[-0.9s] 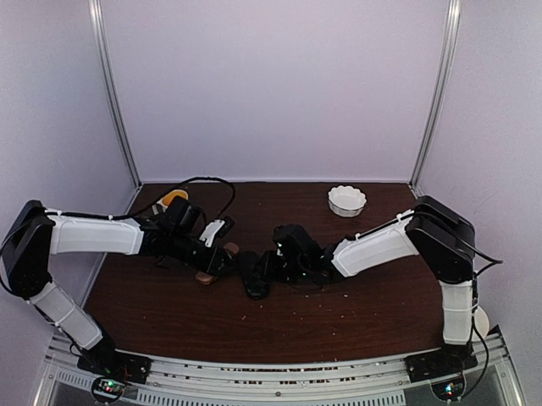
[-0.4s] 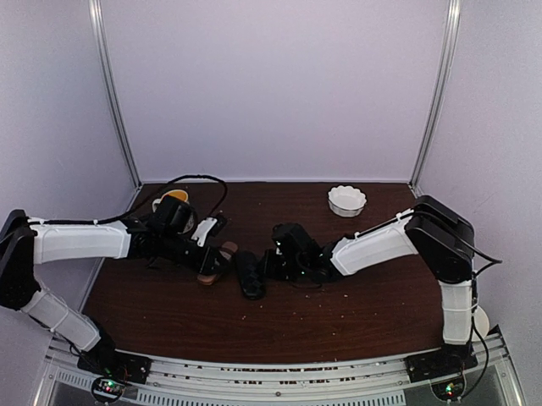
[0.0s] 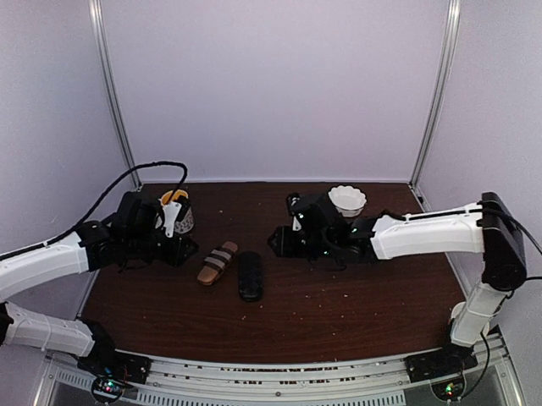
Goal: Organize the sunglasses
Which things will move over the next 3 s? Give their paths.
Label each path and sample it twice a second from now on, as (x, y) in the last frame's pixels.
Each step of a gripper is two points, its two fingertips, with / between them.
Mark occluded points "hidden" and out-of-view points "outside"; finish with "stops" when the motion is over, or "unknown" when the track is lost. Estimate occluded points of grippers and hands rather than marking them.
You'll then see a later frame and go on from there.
robot's left gripper: (189, 245)/(197, 248) (116, 216)/(145, 217) (99, 220)/(128, 221) (107, 217)/(134, 219) (113, 218)/(140, 220) stops
robot's right gripper: (270, 241)/(282, 242) (364, 185)/(385, 189) (411, 205)/(431, 208) (420, 220)/(443, 224) (419, 216)/(443, 220) (410, 215)/(439, 218) (409, 214)/(438, 217)

